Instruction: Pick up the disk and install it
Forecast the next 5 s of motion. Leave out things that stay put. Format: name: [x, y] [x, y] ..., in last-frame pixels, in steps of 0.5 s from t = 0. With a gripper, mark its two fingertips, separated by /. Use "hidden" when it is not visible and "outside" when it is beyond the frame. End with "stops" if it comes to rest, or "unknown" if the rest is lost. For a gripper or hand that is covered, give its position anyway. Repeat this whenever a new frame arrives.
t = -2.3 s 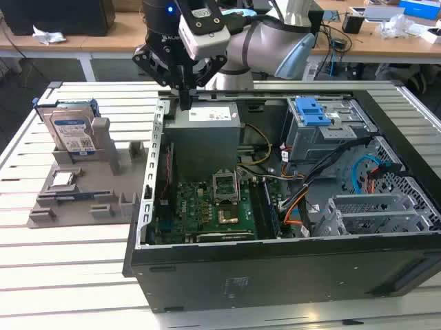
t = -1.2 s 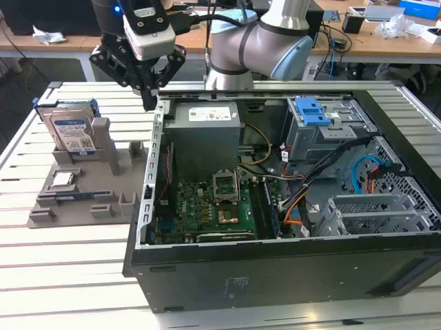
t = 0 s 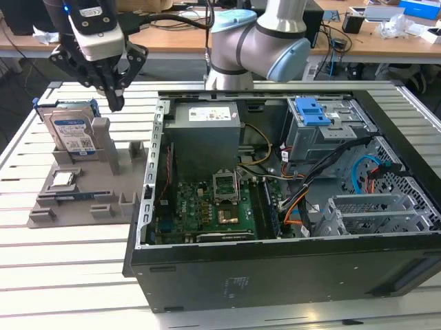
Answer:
black robot gripper: [114, 111]/[119, 111] [105, 111]/[110, 111] [93, 112]/[98, 111] [80, 112]/[85, 111] [72, 112]/[77, 111] [63, 112]/[68, 111] [54, 112]/[59, 111] [46, 111]/[51, 110] [41, 108]/[46, 107] [36, 105]/[41, 103] [32, 100]/[37, 99]

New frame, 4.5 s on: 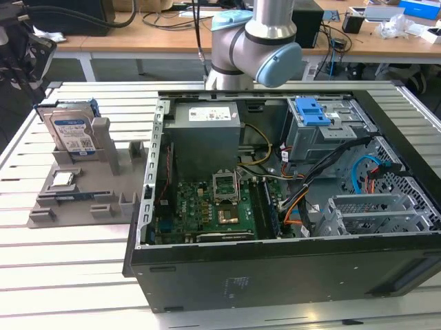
black robot gripper: [36, 105]/[41, 103] [32, 100]/[37, 99] [30, 98]/[35, 97] [29, 97]/[34, 95] stops

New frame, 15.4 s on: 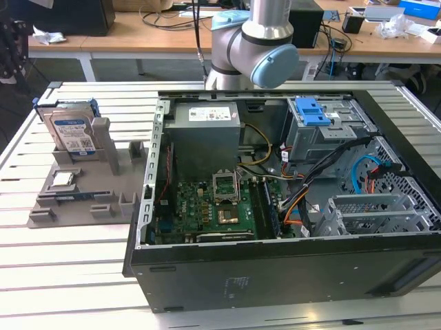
black robot gripper: [23, 96]/[26, 93] [23, 96]/[26, 93] [21, 97]/[29, 90] [18, 98]/[32, 85] [19, 96]/[34, 82] [21, 94]/[35, 80] [22, 92]/[37, 78] [23, 90]/[38, 76] [28, 91]/[42, 77] [33, 94]/[47, 80] [36, 98]/[49, 84]

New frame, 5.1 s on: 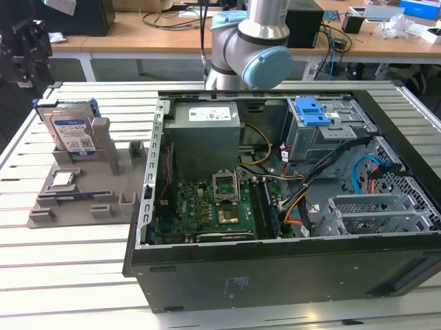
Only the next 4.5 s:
black robot gripper: [37, 98]/[50, 85] [39, 102]/[52, 88] [42, 106]/[54, 92] [45, 110]/[56, 96] [47, 114]/[59, 99] [49, 118]/[61, 103] [52, 122]/[63, 106] [54, 126]/[65, 110] stops

